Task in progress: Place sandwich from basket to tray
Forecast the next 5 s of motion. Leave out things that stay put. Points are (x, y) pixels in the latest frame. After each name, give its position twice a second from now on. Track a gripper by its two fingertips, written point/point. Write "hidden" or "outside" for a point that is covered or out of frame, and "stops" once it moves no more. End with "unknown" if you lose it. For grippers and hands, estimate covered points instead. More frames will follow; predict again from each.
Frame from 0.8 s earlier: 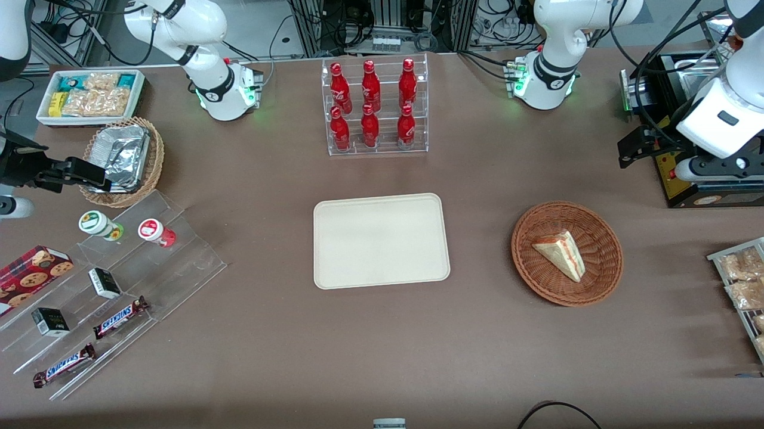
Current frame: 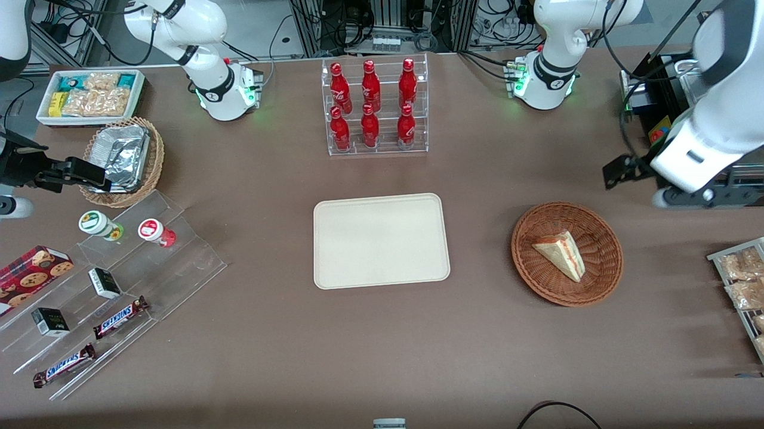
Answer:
triangular sandwich: (561, 254) (561, 254) (561, 254) (561, 254) (561, 254) (561, 254) (561, 254) (529, 248) (491, 241) (438, 237) (393, 234)
gripper: (609, 184)/(657, 183) (591, 226)/(629, 218) (576, 247)/(604, 229) (568, 253)/(593, 234) (559, 254)/(583, 236) (553, 255)/(576, 237) (554, 253)/(567, 243) (554, 247)/(561, 243) (489, 219)/(496, 217) (414, 213)/(420, 212) (388, 220)/(394, 220)

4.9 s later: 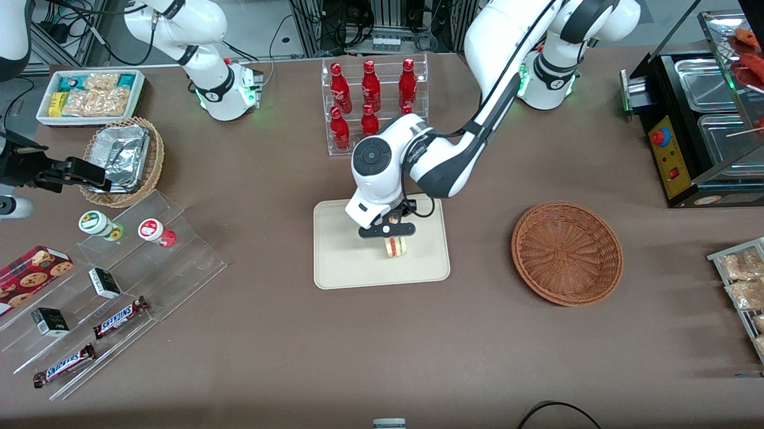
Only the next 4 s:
gripper: (389, 219)/(395, 218) (384, 220)/(390, 220) (381, 219)/(387, 218) (370, 219)/(395, 218) (408, 208)/(446, 199) (488, 198)/(532, 186) (562, 181)/(609, 171) (606, 164)/(654, 159) (620, 160)/(668, 155)

